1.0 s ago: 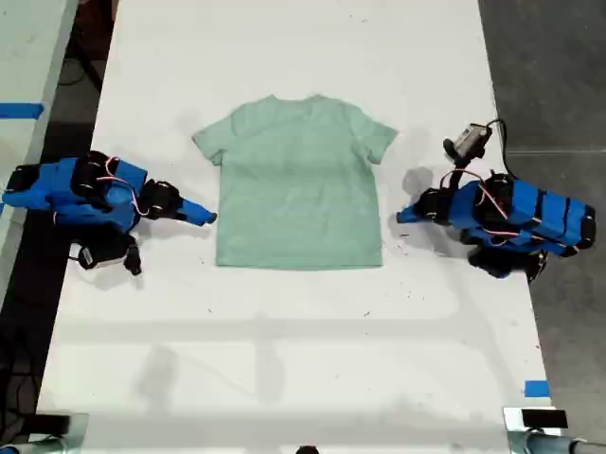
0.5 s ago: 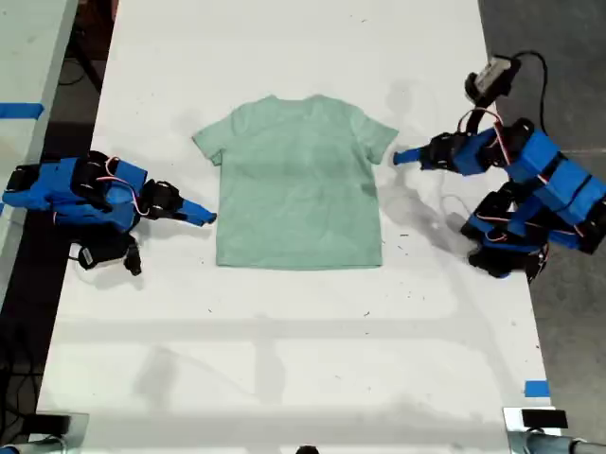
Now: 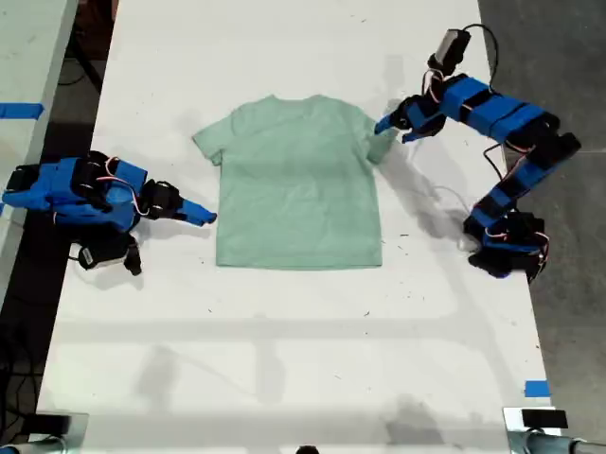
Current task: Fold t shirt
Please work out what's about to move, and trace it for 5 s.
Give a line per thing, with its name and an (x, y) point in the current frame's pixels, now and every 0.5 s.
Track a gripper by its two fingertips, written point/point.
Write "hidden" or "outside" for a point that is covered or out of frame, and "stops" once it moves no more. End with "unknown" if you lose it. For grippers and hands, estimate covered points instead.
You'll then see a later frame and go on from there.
robot's left gripper: (208, 224)/(212, 223) (208, 224)/(212, 223) (208, 224)/(212, 223) (208, 224)/(212, 223) (208, 224)/(212, 223) (208, 224)/(212, 223) (209, 225)/(214, 222) (210, 207)/(212, 206) stops
robot's right gripper: (403, 130)/(421, 138) (397, 128)/(398, 128) (324, 138)/(325, 138) (321, 141)/(340, 142) (400, 181)/(401, 181) (406, 229)/(406, 229) (406, 229)/(406, 229) (406, 229)/(406, 229) (406, 229)/(406, 229) (409, 230)/(410, 230) (410, 226)/(410, 226)

